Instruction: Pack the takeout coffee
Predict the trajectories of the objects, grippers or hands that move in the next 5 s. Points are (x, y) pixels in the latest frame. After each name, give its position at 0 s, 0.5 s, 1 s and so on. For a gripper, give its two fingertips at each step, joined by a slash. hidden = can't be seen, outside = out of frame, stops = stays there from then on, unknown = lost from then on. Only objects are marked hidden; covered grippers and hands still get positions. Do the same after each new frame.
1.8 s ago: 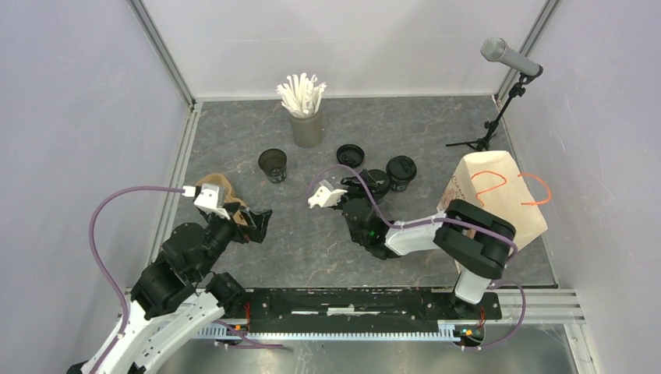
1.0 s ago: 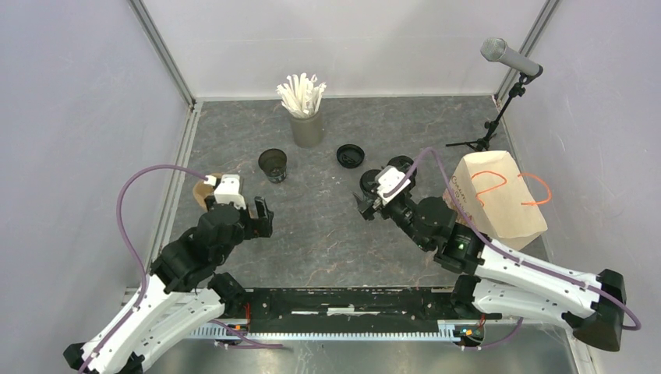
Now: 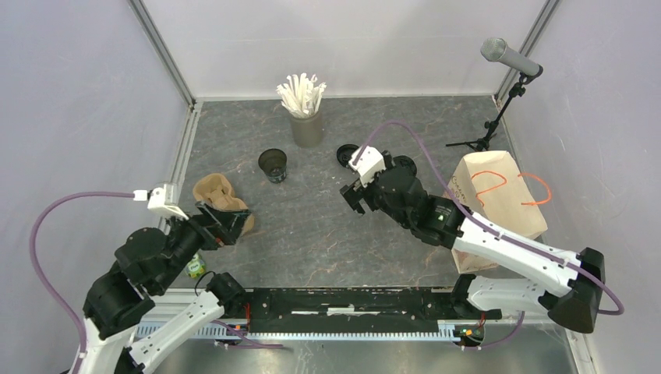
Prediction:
paper bag with orange handles: (491, 210) (491, 210) (491, 210) (491, 210) (491, 210) (479, 213) (477, 197) (456, 190) (412, 200) (372, 212) (358, 228)
robot's left gripper: (224, 212)/(249, 208) (235, 233)/(263, 226) (243, 233)/(272, 229) (247, 233)/(276, 230) (251, 233)/(279, 230) (253, 232)/(281, 229) (252, 219)/(281, 218) (252, 223)/(281, 223) (261, 234)/(290, 231) (259, 220)/(286, 213) (283, 234)/(301, 227)
robot's right gripper: (348, 191)/(373, 169) (398, 150)/(434, 137) (453, 154)/(490, 145) (449, 166)/(481, 158) (450, 180)/(472, 173) (461, 172)/(462, 172) (485, 146)/(485, 146) (503, 129)/(503, 129) (428, 120)/(428, 120) (392, 169)/(392, 169) (350, 198)/(350, 198)

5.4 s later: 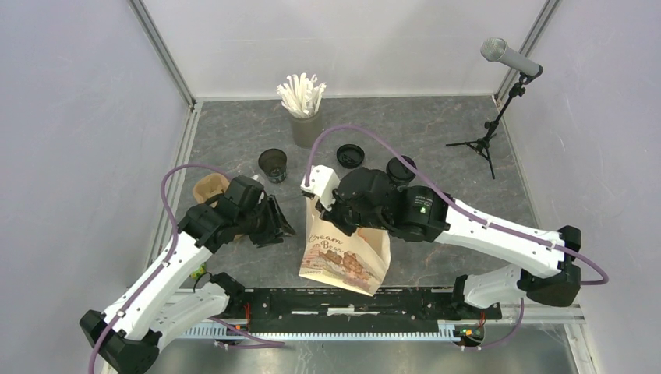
paper bag with orange handles: (346, 242) (342, 236) (336, 247) (336, 247) (338, 241) (352, 213) stops
robot's left gripper: (283, 239)/(294, 233) (273, 217)/(292, 211) (275, 197)/(294, 194) (282, 212)/(297, 212) (297, 214)/(297, 214) (310, 197)/(310, 197) (278, 180)/(307, 177) (223, 195)/(252, 180) (217, 207)/(242, 188) (217, 210)/(231, 198) (212, 208)/(223, 200)
robot's right gripper: (325, 216)/(325, 215) (306, 199)/(318, 180) (335, 191)/(355, 168) (340, 216)/(356, 188) (341, 193)/(343, 189) (359, 165)/(361, 161) (350, 169)/(372, 137) (363, 167)/(391, 137) (367, 176)/(393, 146) stops

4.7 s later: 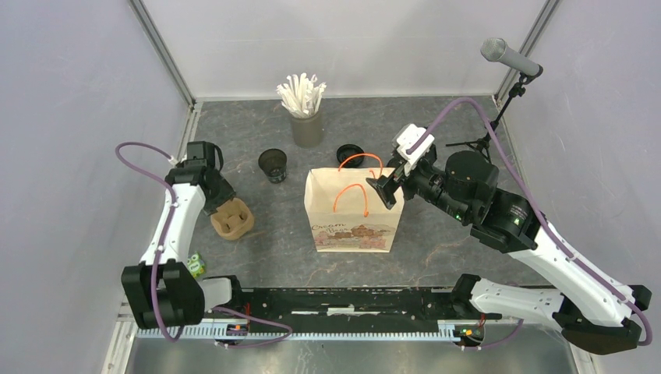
robot's right gripper: (368, 176)/(395, 146) (366, 176)/(393, 146) (367, 173)/(393, 143) (368, 173)/(395, 143) (369, 173)/(395, 142) (366, 175)/(392, 144) (366, 174)/(392, 143) (365, 178)/(390, 146) stops

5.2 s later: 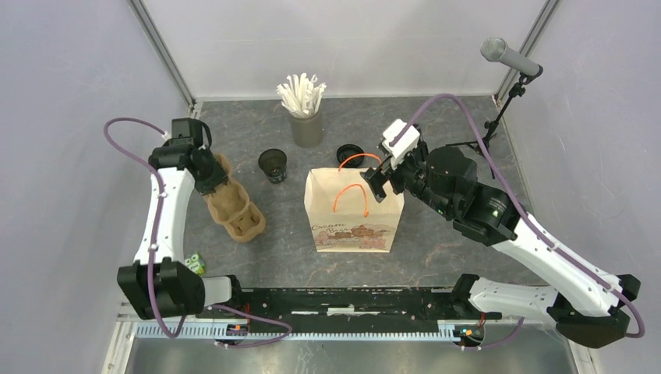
paper bag with orange handles: (354, 210) (354, 210) (354, 210) (354, 210) (354, 210) (354, 210) (354, 210) (353, 220) (350, 223) stops
brown pulp cup carrier: (220, 188) (243, 161) (284, 148) (306, 146) (318, 151) (322, 155) (330, 160) (341, 166) (344, 174) (344, 188) (345, 197)
robot's left gripper: (214, 189)/(224, 183) (233, 156)/(242, 151) (281, 146)/(289, 148) (305, 143)/(311, 149) (313, 148)/(318, 155) (317, 152)/(323, 159) (324, 158)/(329, 165) (337, 161)/(341, 168) (339, 173)/(343, 179) (340, 186)/(344, 193) (342, 193)/(346, 202)
robot's right gripper: (362, 171)/(390, 143) (362, 168)/(392, 147) (368, 172)/(397, 154) (364, 190)/(386, 164) (347, 206)/(360, 177) (348, 202)/(354, 186) (350, 198)/(350, 198) (355, 209)/(355, 209) (354, 214)/(354, 214) stops

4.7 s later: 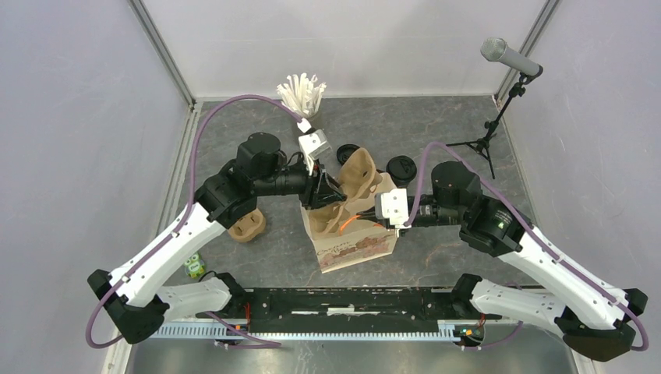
paper bag with orange handles: (350, 223) (346, 224) (343, 224) (342, 224) (342, 224) (342, 224) (340, 224) (337, 224) (335, 225) (335, 225) (327, 215)
brown pulp cup carrier: (345, 192) (345, 201) (342, 209) (341, 213) (342, 215) (342, 215) (340, 216) (337, 218) (335, 223) (335, 228) (326, 217)
robot's left gripper: (341, 188)/(345, 196) (341, 197)/(344, 206) (337, 203)/(340, 213) (339, 209)/(342, 218) (340, 209)/(343, 219) (339, 209)/(342, 219) (338, 204)/(342, 214) (335, 211)/(339, 221) (333, 214)/(337, 223) (331, 206)/(344, 230) (327, 198)/(348, 222)
robot's right gripper: (356, 215)/(356, 215) (357, 218)/(357, 218) (358, 219)/(358, 219) (358, 206)/(363, 185) (380, 162)/(389, 155) (378, 190)/(386, 185) (382, 191)/(382, 191) stops

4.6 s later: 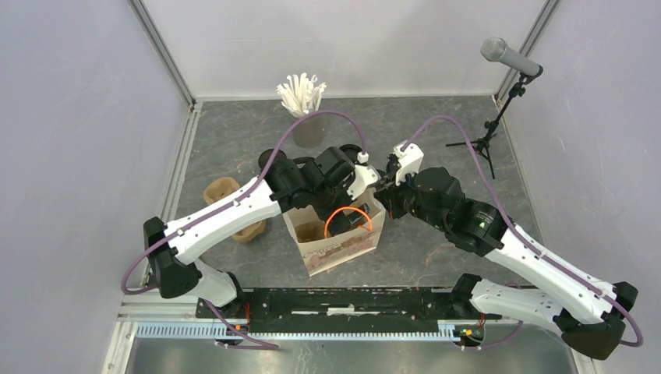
paper bag with orange handles: (335, 225) (324, 212) (312, 198) (309, 191) (304, 216) (279, 229) (278, 228) (278, 228) (283, 225) (308, 220) (342, 223)
brown pulp cup carrier: (335, 229) (322, 212) (310, 194) (305, 189) (303, 222) (283, 235) (283, 235) (283, 235) (287, 232) (310, 228) (342, 231)
robot's left gripper: (330, 202)/(347, 229) (324, 197)/(347, 220) (300, 183)/(329, 197) (274, 187)/(303, 197) (288, 197)/(315, 207) (307, 196)/(334, 206) (281, 176)/(309, 184) (247, 183)/(277, 190) (240, 188)/(271, 193) (257, 182)/(289, 187) (280, 182)/(314, 187)
robot's right gripper: (375, 193)/(375, 193) (378, 193)/(378, 193) (373, 185)/(376, 184) (369, 181)/(374, 179) (368, 183)/(374, 180) (361, 187)/(372, 179) (314, 175)/(324, 163) (292, 173)/(299, 161) (299, 176)/(300, 175) (344, 179)/(344, 179) (385, 193)/(389, 192)

